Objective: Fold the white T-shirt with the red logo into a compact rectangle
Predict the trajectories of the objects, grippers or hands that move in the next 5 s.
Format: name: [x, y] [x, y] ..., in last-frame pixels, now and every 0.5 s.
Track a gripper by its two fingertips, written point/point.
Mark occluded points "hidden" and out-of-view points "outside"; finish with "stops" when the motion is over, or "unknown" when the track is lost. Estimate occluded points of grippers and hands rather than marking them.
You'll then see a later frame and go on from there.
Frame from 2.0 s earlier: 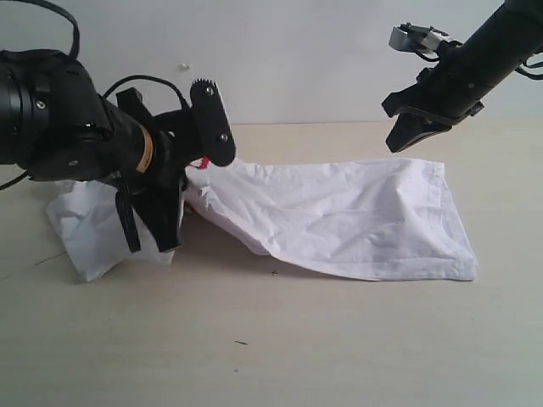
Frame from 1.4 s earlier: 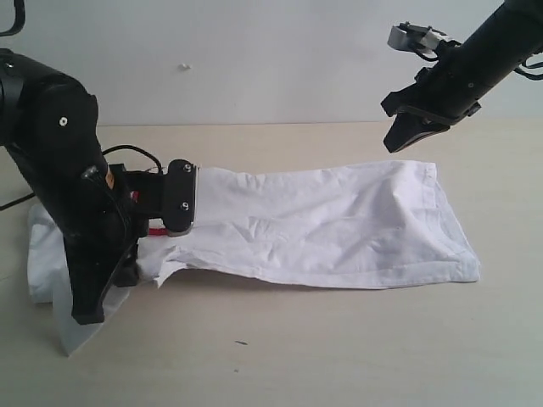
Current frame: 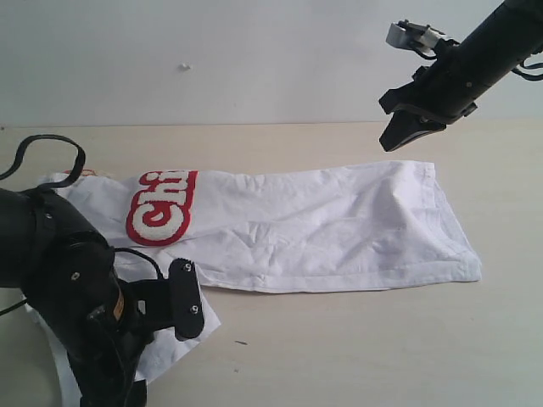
white T-shirt with red logo: [248, 242] [251, 238] [254, 232] stops
robot's left gripper: [131, 353]/outside [112, 378]/[112, 385] [112, 234]/[111, 242] [141, 156]/[142, 197] [148, 151]/[151, 197] [79, 177]/[80, 177] [140, 281]/[140, 282] [167, 216]/[167, 216] [190, 237]/[191, 238] [210, 251]/[210, 251] [214, 241]/[214, 241]
robot's right gripper: [382, 147]/[384, 147] [382, 147]/[384, 147] [382, 147]/[384, 147] [382, 144]/[384, 144] [382, 142]/[384, 142] [382, 142]/[383, 142] [376, 142]/[378, 142] [377, 139]/[379, 139] stops

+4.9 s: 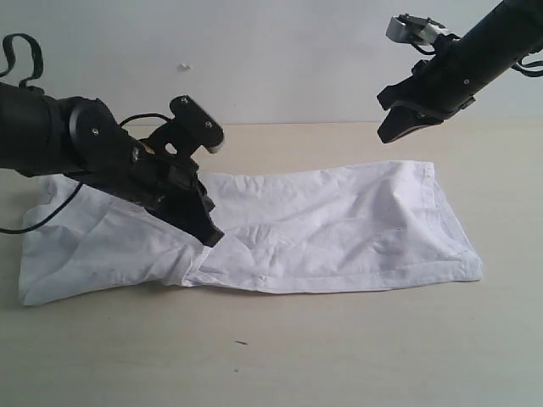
white T-shirt with red logo: [251, 230] [250, 229] [249, 229] [244, 228] [244, 228] [229, 229] [226, 230] [226, 231] [227, 231] [227, 232] [240, 241]
robot's left gripper: [212, 212]/[212, 212] [209, 225]/[209, 226] [142, 247]/[142, 247] [136, 168]/[137, 168] [83, 218]/[84, 218] [52, 229]/[53, 229] [50, 230]/[50, 230] [60, 229]/[61, 229] [59, 230]/[60, 230] [57, 235]/[57, 236] [56, 224]/[57, 225]
robot's right gripper: [380, 138]/[381, 138] [380, 139]/[381, 139] [380, 141]/[381, 140] [387, 179]/[389, 179] [406, 193]/[406, 193] [428, 224]/[428, 224] [400, 183]/[401, 183] [381, 222]/[381, 222] [404, 224]/[404, 224] [424, 234]/[424, 234] [441, 251]/[441, 251]

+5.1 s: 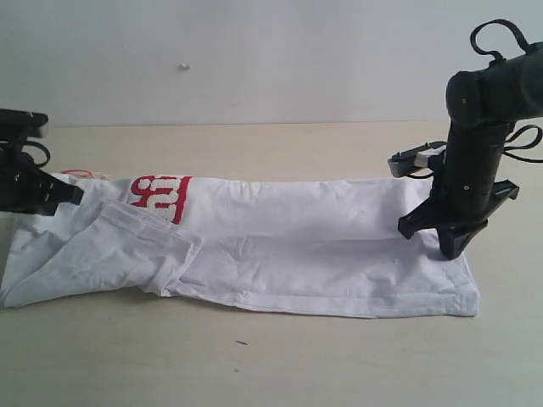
white T-shirt with red logo: [243, 242] [243, 242] [242, 245] [239, 251] [238, 252] [238, 252] [238, 252] [237, 252] [237, 253] [238, 248] [270, 245]
robot's left gripper: [54, 209]/[55, 209] [50, 219]/[51, 219] [49, 266]/[50, 266] [37, 264]/[38, 264] outside/[7, 208] [2, 217]/[41, 206] [8, 214]/[44, 201] [23, 224]/[56, 211] [44, 229]/[45, 229] [60, 182]/[62, 181] [197, 142]/[199, 141]
robot's right gripper: [447, 255]/[447, 255] [384, 219]/[384, 219] [380, 254]/[380, 254] [379, 235]/[379, 234] [378, 192]/[383, 191] [375, 188]/[383, 185] [375, 187]/[382, 184] [374, 187]/[381, 184] [374, 188]/[381, 185] [339, 134]/[345, 134] [342, 57]/[346, 57]

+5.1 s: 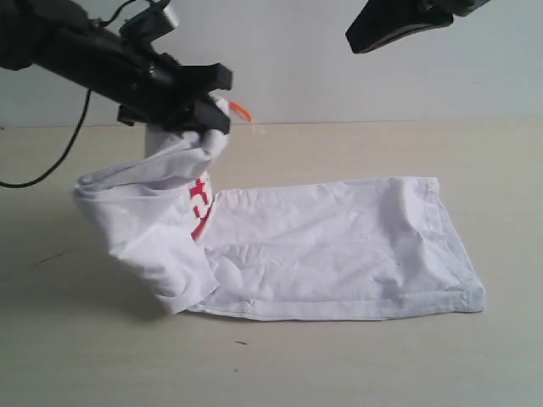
white T-shirt with red logo: [278, 244] [321, 246] [363, 248] [363, 248] [363, 248] [363, 248] [363, 248] [363, 248] [363, 250] [379, 243] [400, 246]
robot's left gripper: [227, 130]/[229, 129] [388, 146]/[390, 145] [417, 170]/[451, 167] [396, 121]/[445, 130] [283, 139]/[284, 140] [179, 144]/[179, 144] [157, 168]/[158, 168] [159, 166]/[160, 166] [159, 167]/[160, 167] [161, 169]/[162, 169] [164, 169]/[164, 169]
robot's right gripper: [347, 43]/[350, 43] outside outside outside [447, 52]/[475, 47] [429, 183]/[460, 186] [420, 197]/[465, 201] [400, 219]/[442, 227] [424, 237]/[429, 238] [461, 197]/[466, 197] [476, 210]/[504, 208]

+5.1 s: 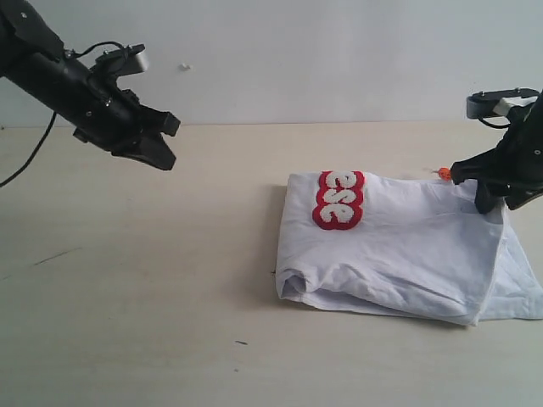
white T-shirt with red logo: [404, 247] [404, 247] [370, 253] [292, 260] [288, 273] [289, 271] [294, 262] [315, 261] [330, 261] stops
robot's left gripper: [177, 166]/[177, 166] [323, 238]/[324, 239] [259, 266]/[260, 266] [179, 282]/[180, 282] [197, 223]/[198, 223] [189, 178]/[190, 178] [189, 178]/[190, 178] [189, 179]/[190, 180] [189, 179]/[190, 180] [190, 181]/[190, 181] [211, 222]/[212, 222]
robot's right gripper: [476, 209]/[508, 206] [472, 198]/[503, 198] [467, 198]/[492, 198] [373, 218]/[400, 218] [361, 209]/[399, 209] [336, 227]/[362, 230] [346, 184]/[349, 184] [398, 201]/[402, 200] [408, 185]/[441, 180] [378, 210]/[378, 210] [417, 248]/[417, 248]

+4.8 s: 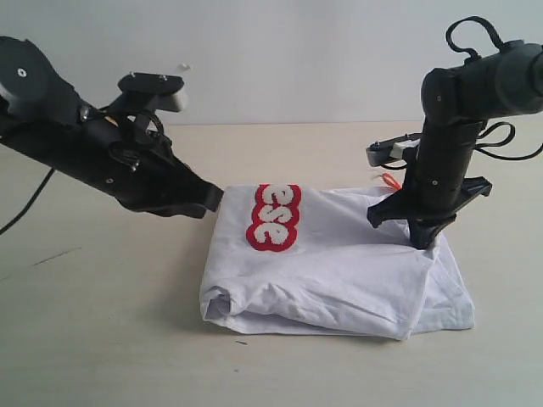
white T-shirt with red logo: [333, 262] [333, 262] [333, 262] [333, 262] [334, 262] [334, 261] [329, 263] [301, 273] [284, 290] stops
robot's left gripper: [204, 210]/[205, 210] [219, 239]/[219, 240] [218, 241]/[219, 241] [218, 241]/[219, 241] [219, 239]/[219, 239] [264, 260]/[264, 260] [235, 284]/[236, 284] [192, 297]/[192, 297] [192, 291]/[193, 291] [210, 274]/[210, 274] [166, 261]/[166, 261]
robot's right gripper: [417, 247]/[417, 247] [404, 185]/[404, 185] [415, 206]/[416, 206] [393, 190]/[394, 190] [406, 213]/[406, 213] [385, 128]/[386, 128] [396, 107]/[396, 107] [383, 111]/[383, 111] [385, 113]/[385, 113] [383, 107]/[384, 107] [383, 106]/[384, 106]

